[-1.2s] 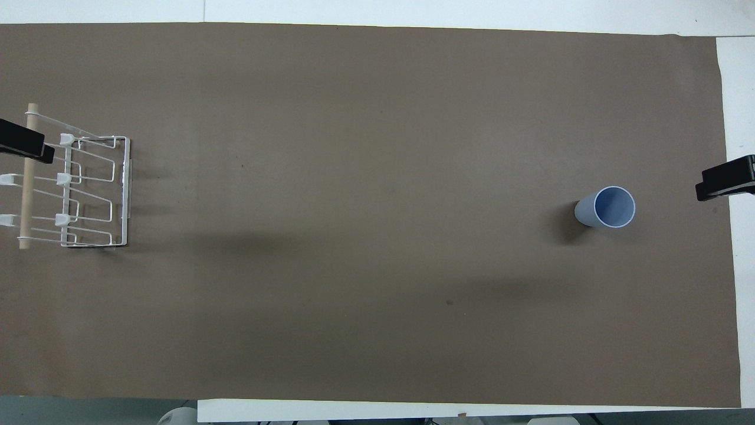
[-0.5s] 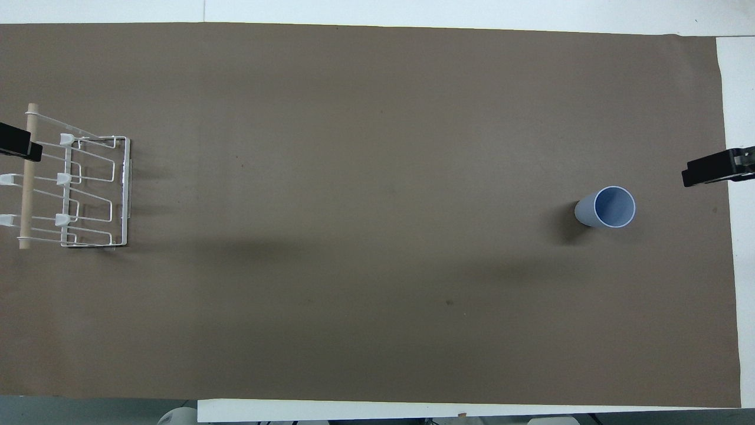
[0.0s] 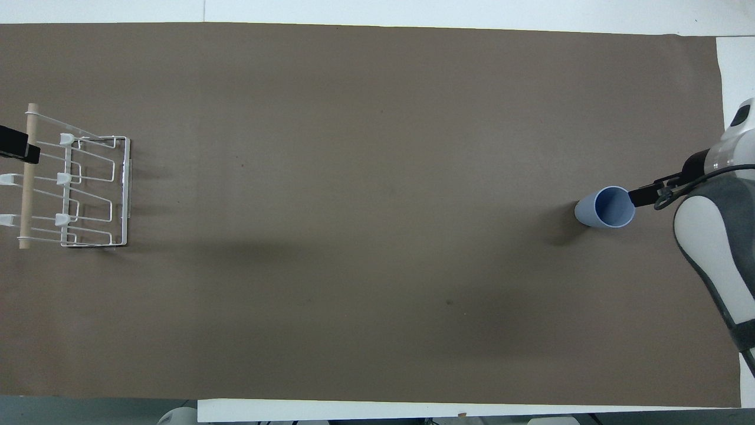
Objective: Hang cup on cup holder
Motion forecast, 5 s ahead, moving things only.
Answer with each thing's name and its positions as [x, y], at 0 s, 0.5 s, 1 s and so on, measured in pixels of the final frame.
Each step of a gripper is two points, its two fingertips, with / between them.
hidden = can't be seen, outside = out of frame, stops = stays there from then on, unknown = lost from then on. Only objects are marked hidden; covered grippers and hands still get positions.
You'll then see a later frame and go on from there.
light blue cup: [605, 208] [605, 208] [605, 208] [572, 205] [469, 191] [353, 181] [303, 184] [286, 190] [271, 196] stops
robot's left gripper: [30, 154]/outside [30, 155]/outside [30, 155]/outside [30, 155]/outside [30, 155]/outside [33, 167]/outside [104, 151]/[52, 195] [104, 151]/[52, 195] [115, 148]/[66, 196] [189, 153]/[152, 211] [214, 151]/[198, 216]
robot's right gripper: [677, 180]/[631, 196] [650, 192]/[612, 207] [625, 201]/[609, 208] [587, 207]/[586, 207] [488, 195]/[487, 195] [351, 196]/[350, 195] [299, 210]/[298, 207] [285, 217]/[283, 214] stops

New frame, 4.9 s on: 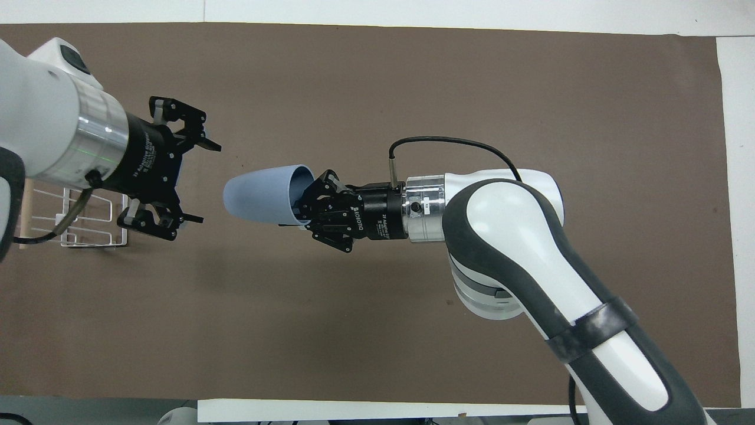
light blue cup: [270, 196] [272, 193] [275, 189] [253, 182] [190, 166] hidden [30, 105] [35, 116] hidden [92, 146] [91, 147]
robot's left gripper: [208, 147]/[191, 213] [249, 159]/[240, 221] [259, 168]/[255, 213] [245, 161]/[240, 206] [136, 136]/[131, 180] [57, 102]/[36, 139] [19, 84]/[1, 121] [25, 97]/[12, 133] [49, 98]/[33, 144] [6, 77]/outside [25, 108]/outside
robot's right gripper: [280, 218]/[278, 216] [280, 216]/[279, 214] [283, 212]/[282, 209] [291, 204]/[287, 195] [411, 168]/[380, 139] [553, 169]/[503, 162] [729, 182]/[660, 182] outside/[692, 195] outside/[688, 197] outside/[692, 196] outside/[705, 197]

